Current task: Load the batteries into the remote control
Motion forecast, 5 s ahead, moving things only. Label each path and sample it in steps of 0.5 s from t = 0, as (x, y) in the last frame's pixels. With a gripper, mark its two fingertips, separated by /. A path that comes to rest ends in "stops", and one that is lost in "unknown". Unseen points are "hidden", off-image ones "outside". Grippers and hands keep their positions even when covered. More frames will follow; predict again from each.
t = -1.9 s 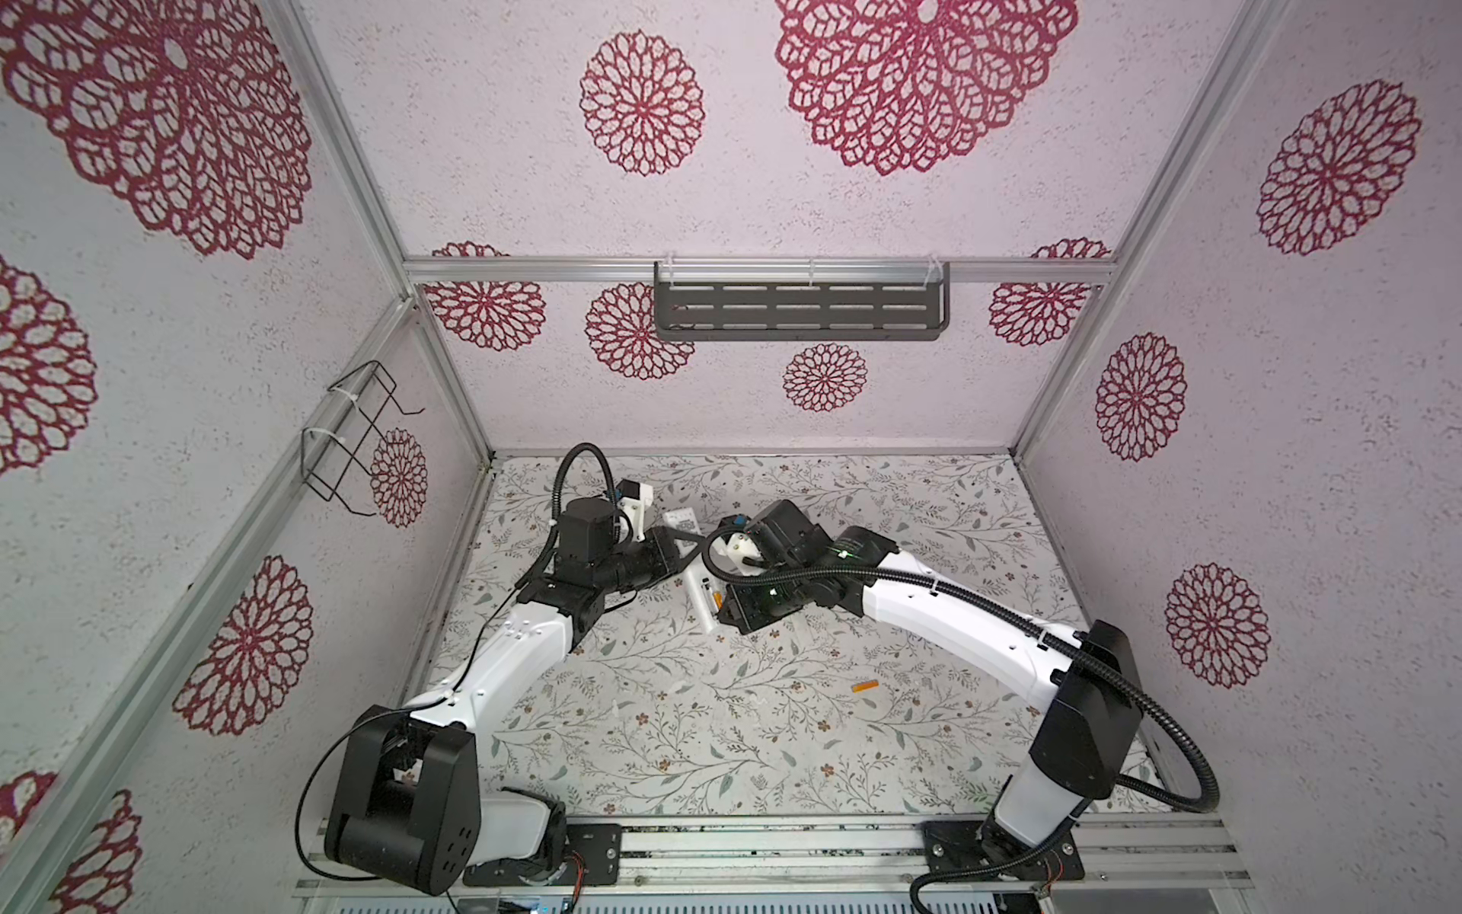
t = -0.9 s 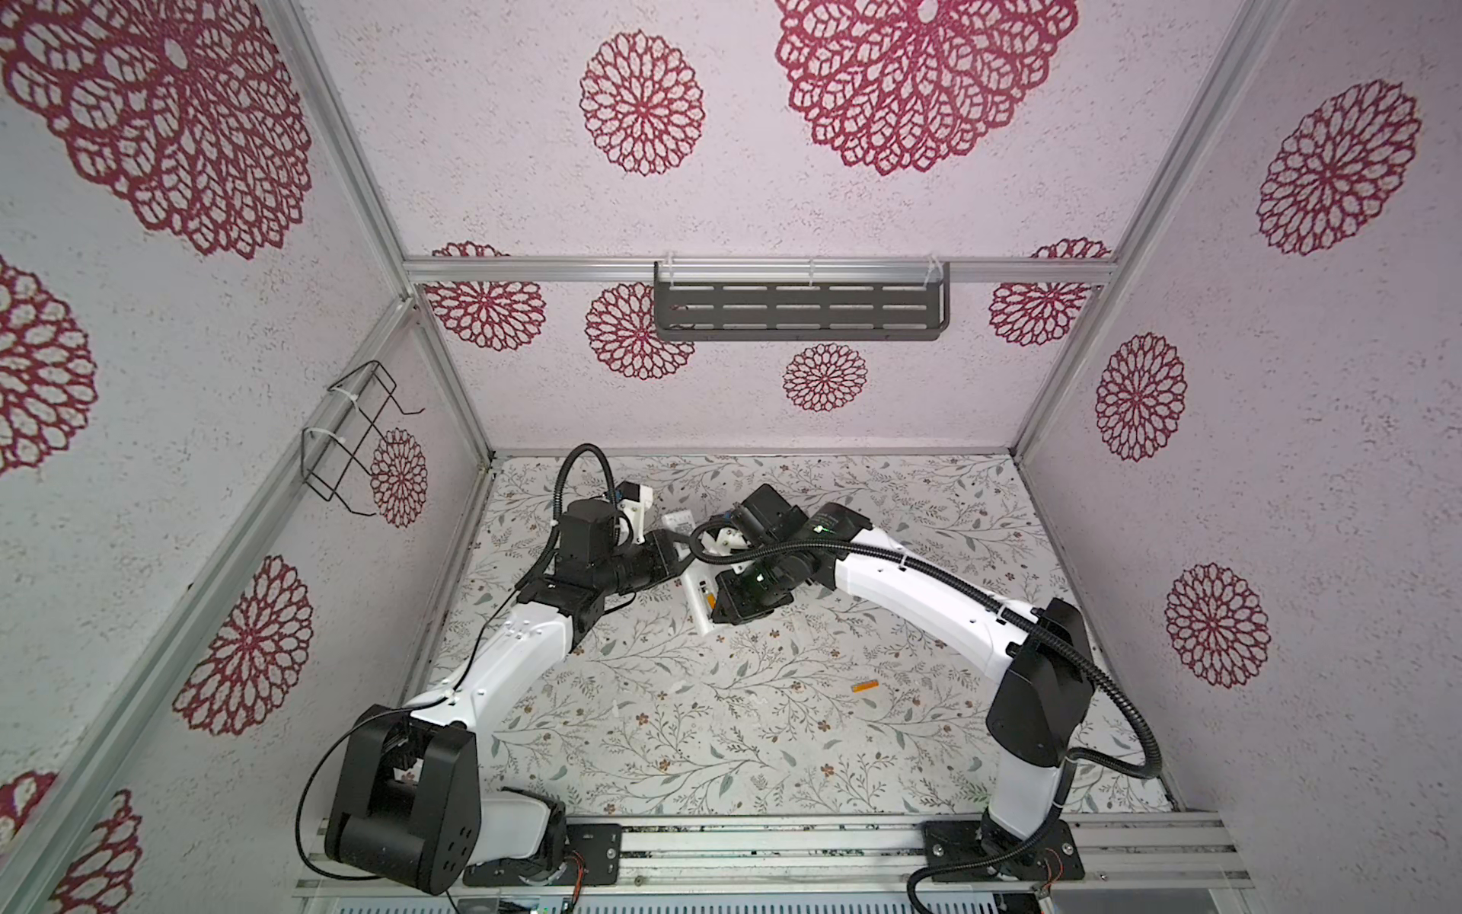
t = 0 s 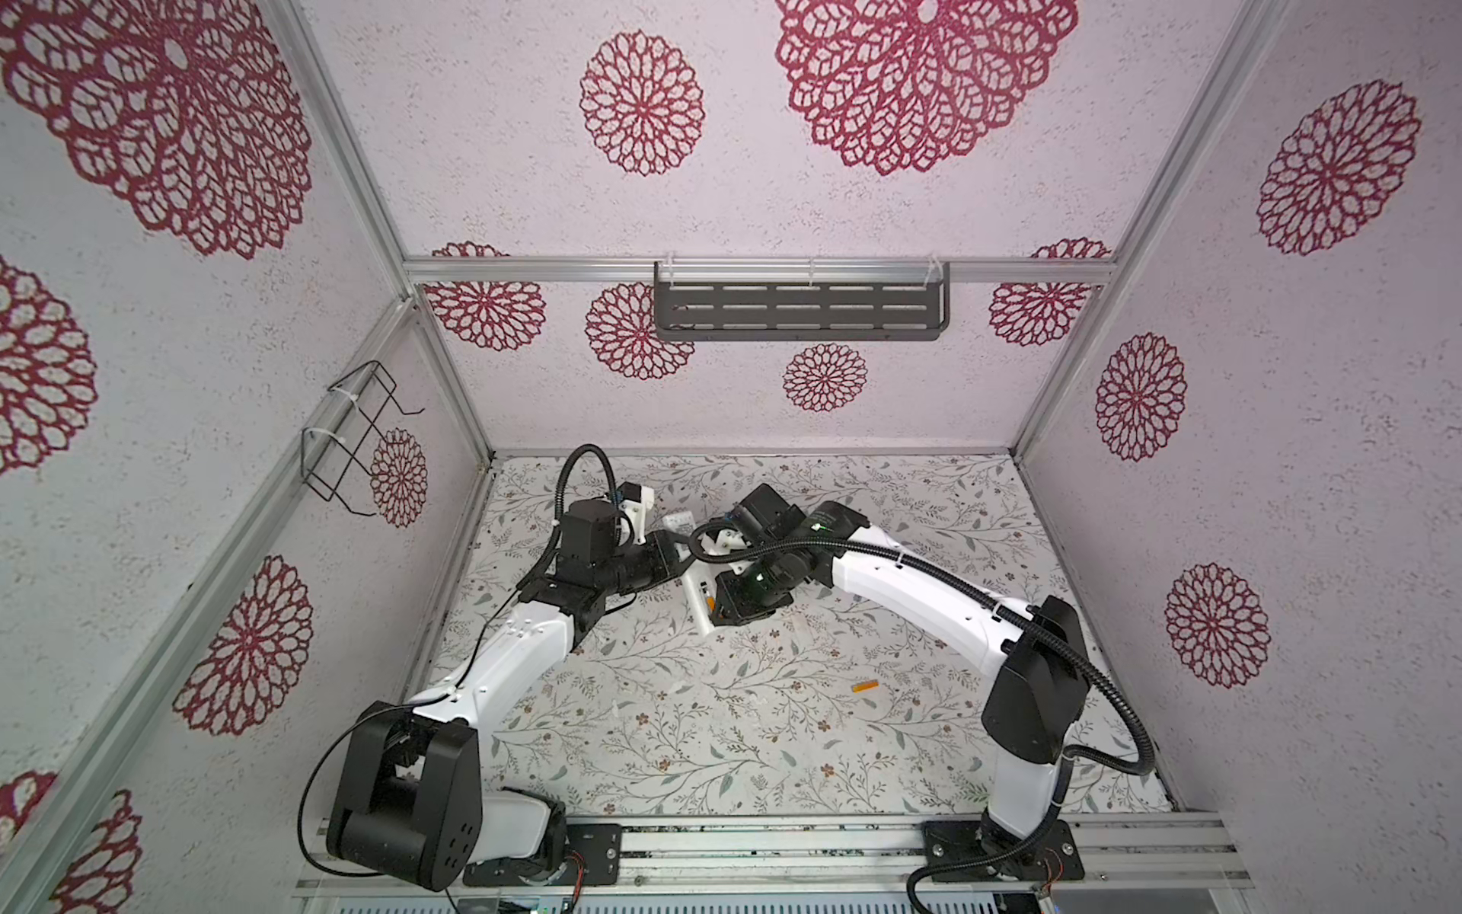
white remote control: (694, 574) (696, 575) (695, 578) (685, 589) (669, 604) (656, 609) (652, 603) (651, 601) (651, 596) (681, 596) (692, 595)
orange battery: (710, 603) (737, 638) (760, 661) (769, 667) (770, 667) hidden (768, 665) hidden (765, 660) (731, 610) (720, 614)
robot's left gripper: (697, 550)/(704, 547) (702, 553)/(708, 549) (705, 551)/(711, 547) (677, 568)/(683, 563) (665, 581)/(671, 576) (650, 585)/(656, 579) (645, 580)/(651, 574) (643, 579)/(649, 572) (648, 575)/(653, 569) (678, 575)/(682, 570) (693, 573)/(697, 567)
robot's right gripper: (715, 620)/(723, 618) (715, 621)/(732, 615) (717, 613)/(733, 609) (734, 623)/(759, 616) (761, 648)/(788, 632) (761, 666)/(779, 647) (771, 672)/(782, 656) (774, 666)/(777, 663) (765, 664)/(769, 662) (729, 613)/(733, 611) (722, 621)/(726, 620)

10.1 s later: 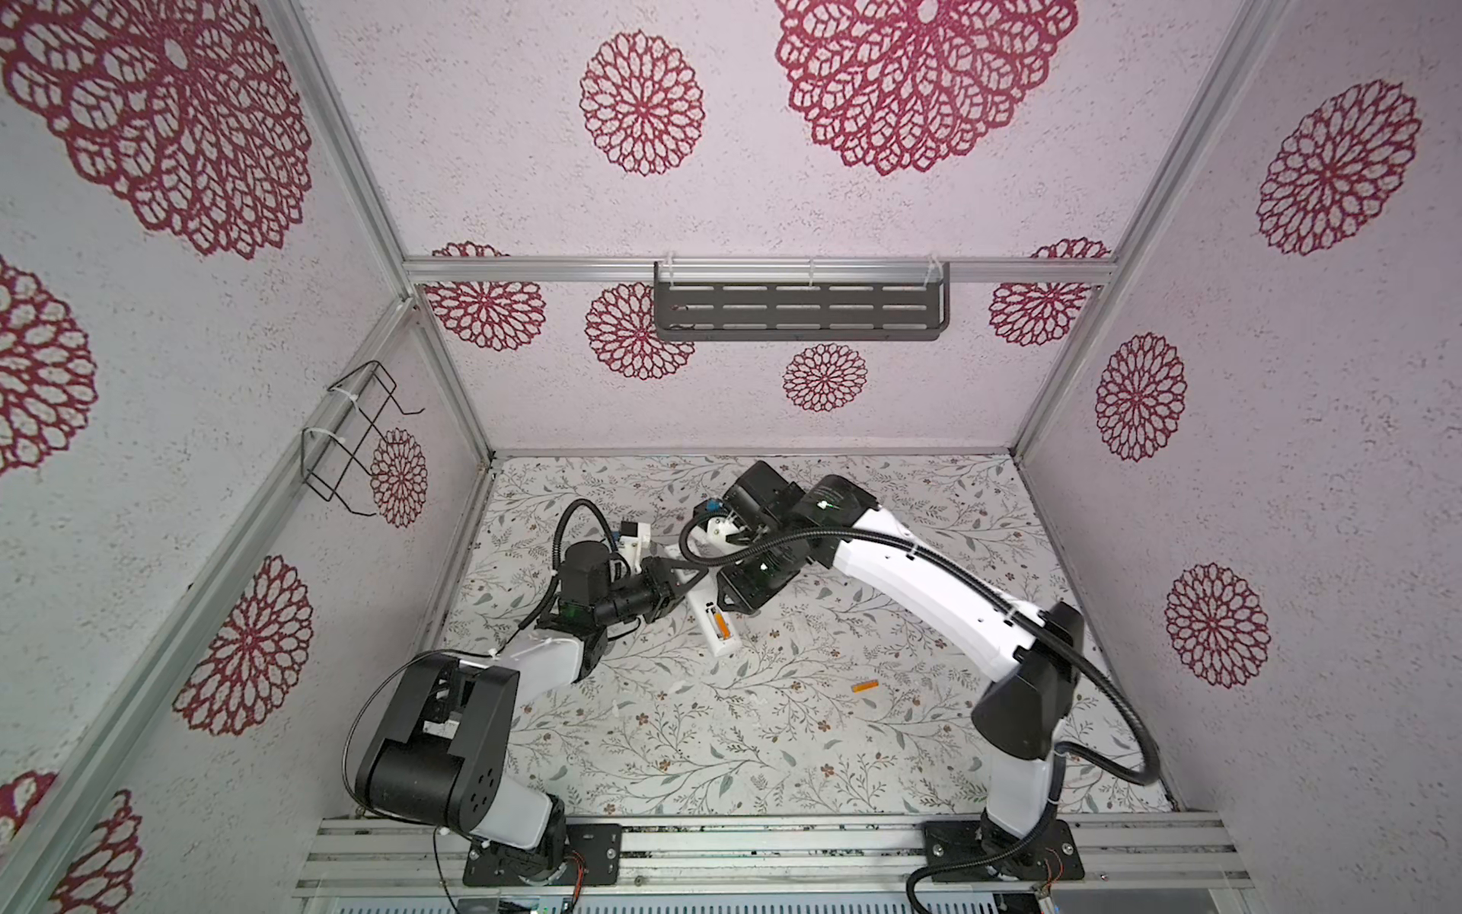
orange battery: (720, 624) (720, 631) hidden (720, 621) (719, 619) (717, 619) hidden (715, 626) (699, 633) stops
robot's right gripper: (720, 607)/(733, 597) (710, 627)/(718, 610) (718, 649)/(723, 633) (725, 643)/(729, 631) (727, 636)/(731, 626) (726, 632)/(728, 625) (724, 627)/(725, 625) (719, 614)/(725, 602) (814, 668)/(845, 663) (848, 675)/(883, 697) (851, 673)/(882, 698)

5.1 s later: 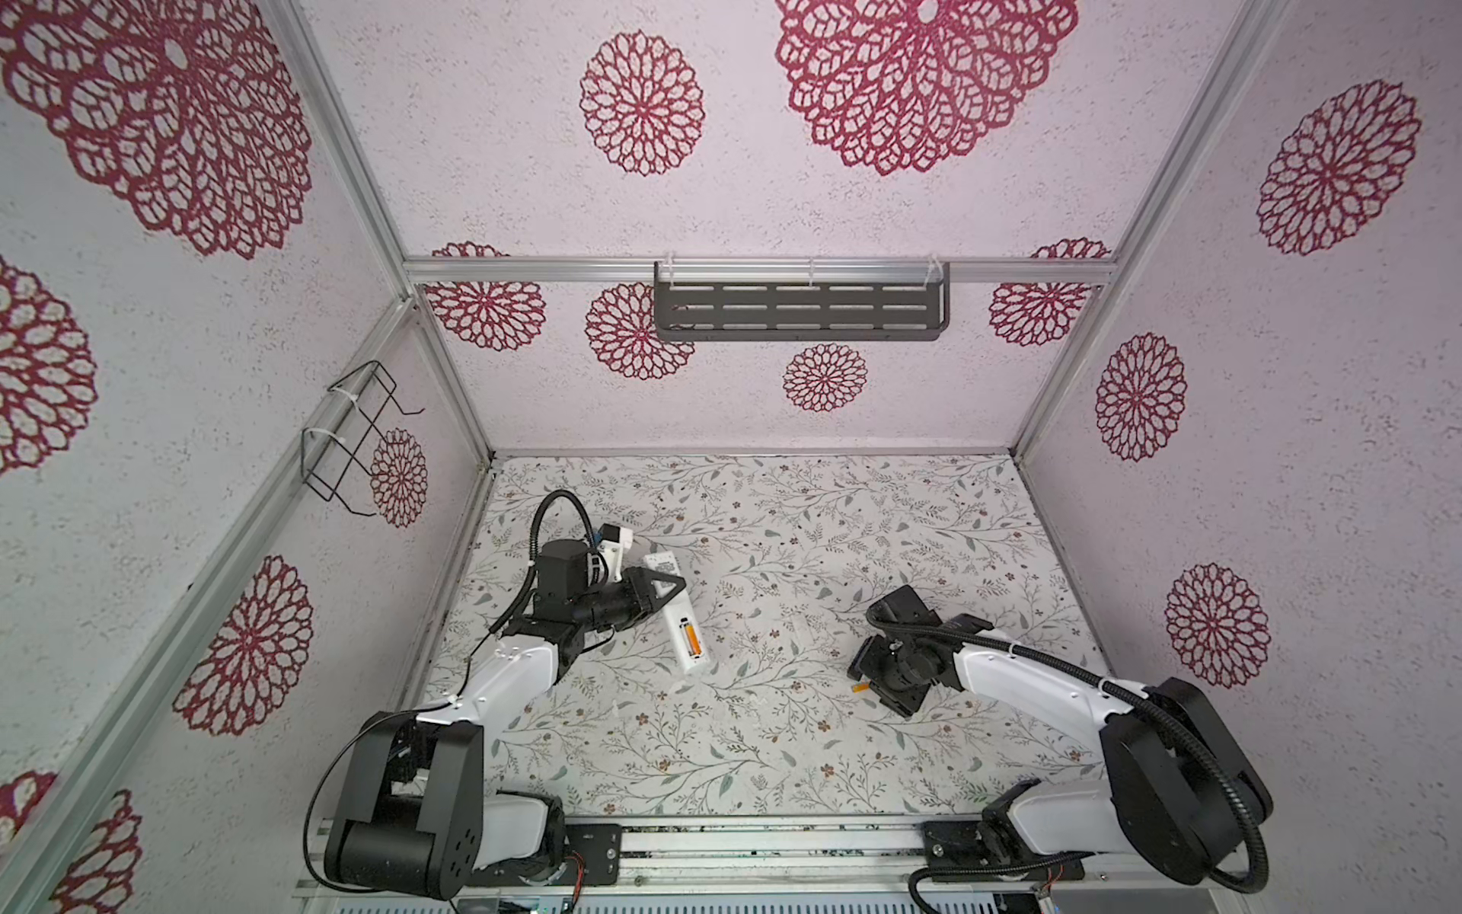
white remote control: (676, 610) (669, 603) (668, 601) (670, 598) (672, 591) (672, 590) (673, 590) (678, 590) (686, 580) (691, 570) (694, 564)
orange battery: (690, 640) (683, 633) (682, 628) (683, 623) (684, 616) (685, 615) (686, 615) (692, 615) (700, 606) (705, 597) (708, 592)
orange battery: (863, 685) (863, 685) (858, 687) (845, 690) (838, 689) (834, 688) (834, 687) (830, 679) (802, 638) (733, 563) (706, 570)
robot's left gripper: (678, 588)/(683, 584) (669, 581)/(674, 577) (668, 577)/(672, 572) (668, 577)/(672, 572) (671, 568)/(675, 563) (671, 568)/(675, 563) (671, 568)/(676, 563) (679, 566)/(684, 561) (685, 556)/(689, 551) (691, 547)/(694, 543) (695, 542)/(698, 537)
robot's right gripper: (852, 674)/(882, 699) (860, 686)/(871, 694) (854, 684)/(858, 685) (837, 691)/(845, 692) (830, 686)/(843, 686) (829, 680)/(841, 681) (828, 678)/(838, 678) (828, 674)/(834, 674) (798, 626)/(803, 626) (715, 536)/(720, 535) (699, 555)/(703, 553)

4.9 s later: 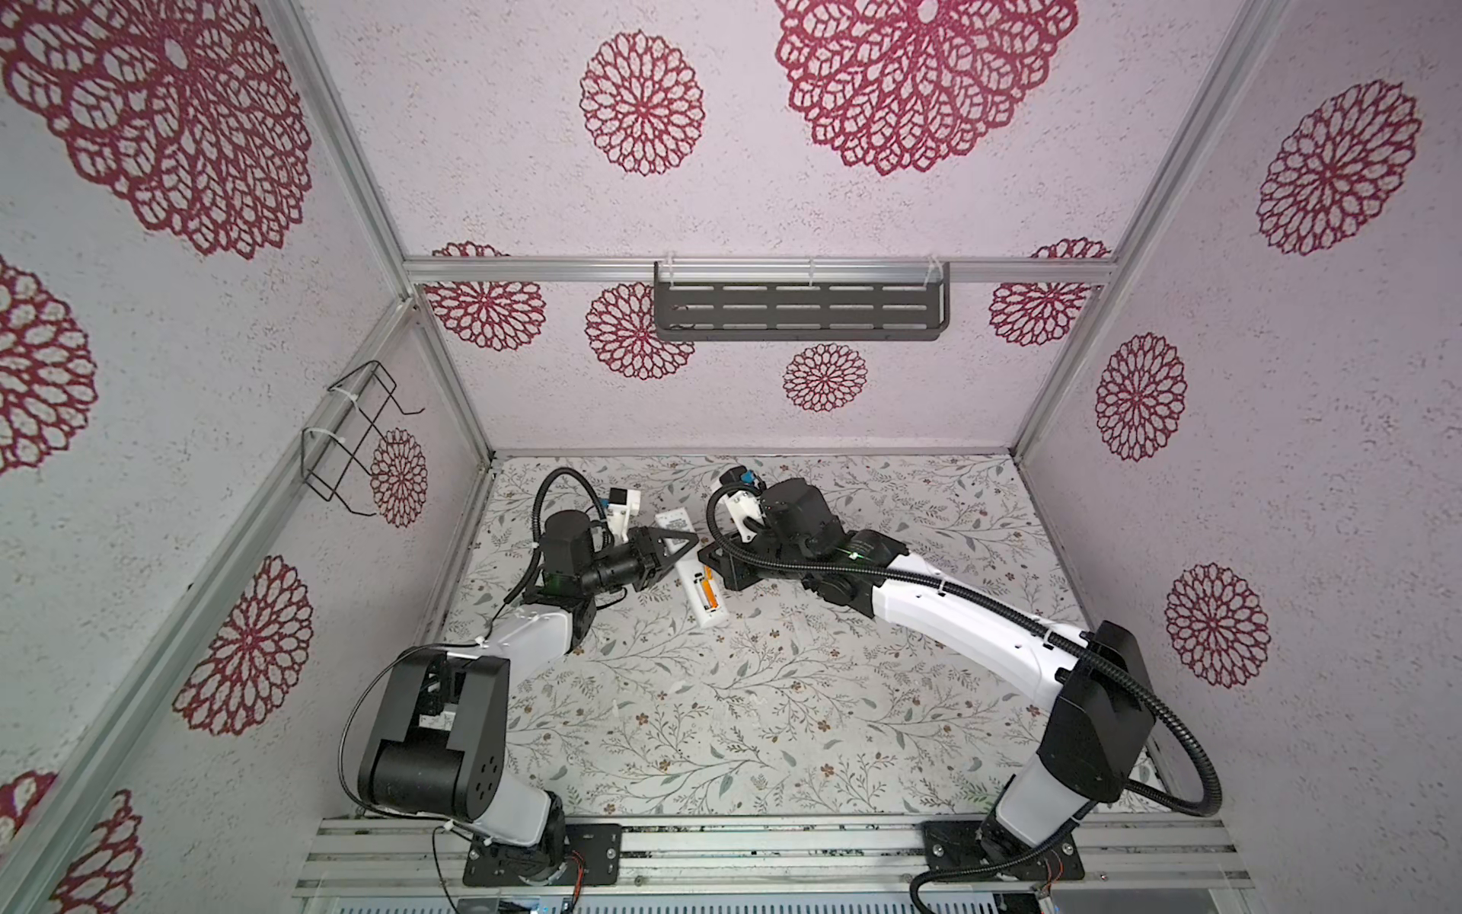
orange battery: (706, 567) (706, 578) (706, 580) (706, 580) (702, 578) (699, 576) (708, 581) (712, 597) (711, 613) stops
robot's right gripper: (701, 555)/(705, 553) (695, 560)/(700, 558) (695, 567)/(699, 565) (694, 570)/(699, 567) (691, 573)/(702, 567) (686, 573)/(704, 562) (685, 559)/(708, 545) (683, 574)/(701, 550) (683, 614)/(695, 588) (691, 607)/(698, 588) (696, 598)/(698, 594)

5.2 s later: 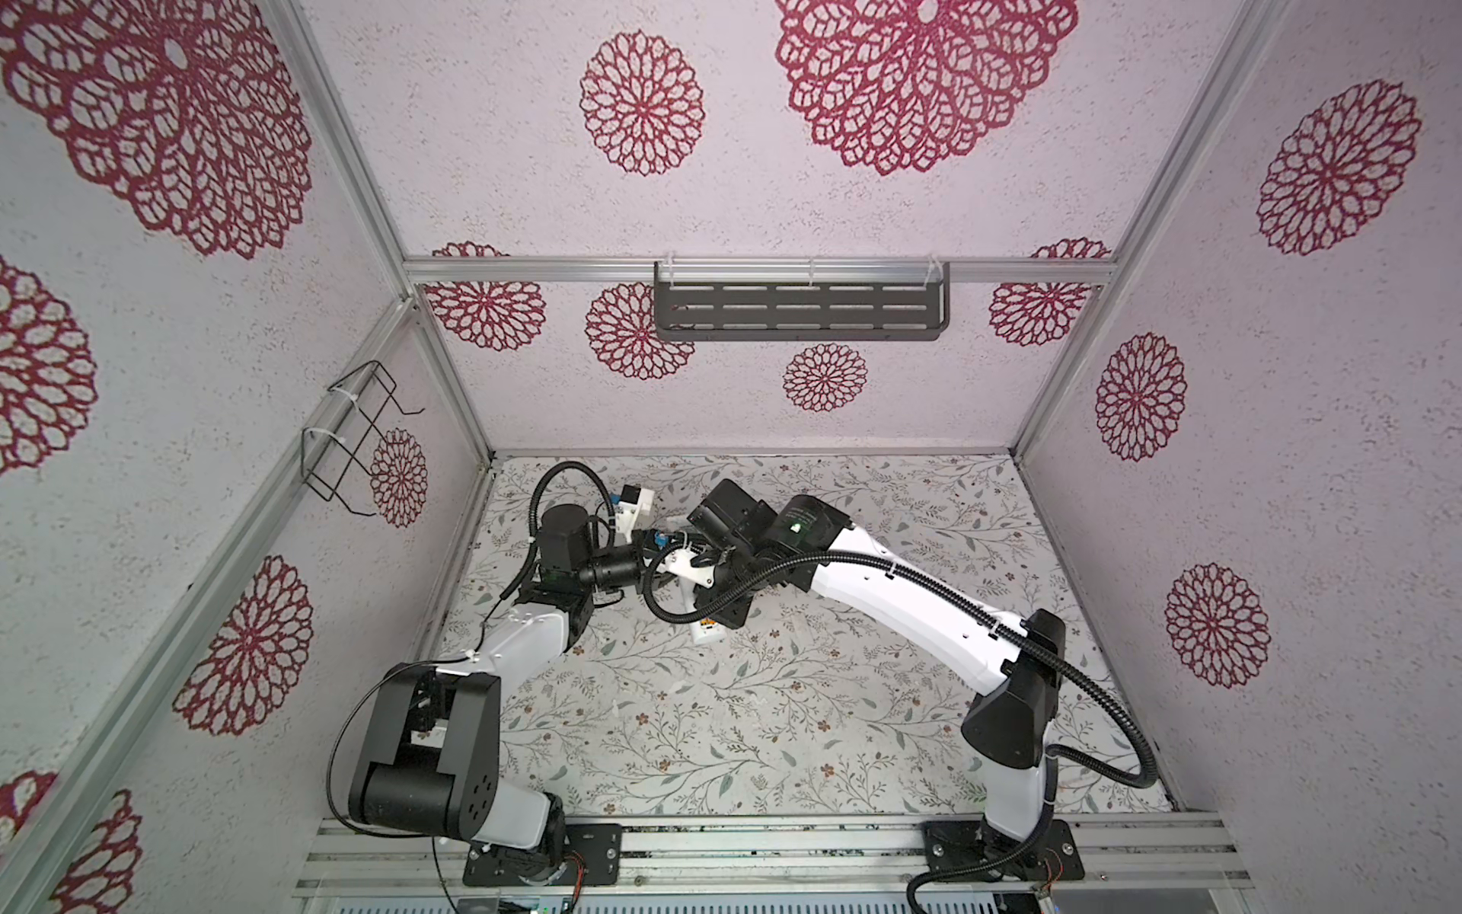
white battery cover: (797, 622) (797, 622) (797, 622) (797, 622) (797, 622) (797, 622) (797, 622) (797, 622) (789, 614) (746, 578) (706, 560)
robot's left gripper: (704, 554)/(706, 549) (697, 557)/(700, 553) (675, 550)/(679, 545) (670, 553)/(675, 548) (669, 561)/(674, 556) (669, 562)/(674, 557) (669, 562)/(674, 557) (669, 563)/(675, 558) (670, 561)/(676, 556) (673, 549)/(678, 544) (674, 542)/(679, 536)
robot's right gripper: (700, 605)/(701, 602) (697, 603)/(706, 585) (746, 564)/(777, 547) (780, 582)/(820, 577) (777, 611)/(817, 606) (785, 624)/(815, 617) (792, 626)/(812, 621) (796, 626)/(809, 622) (786, 609)/(799, 605) (724, 557)/(737, 552) (687, 553)/(700, 547)

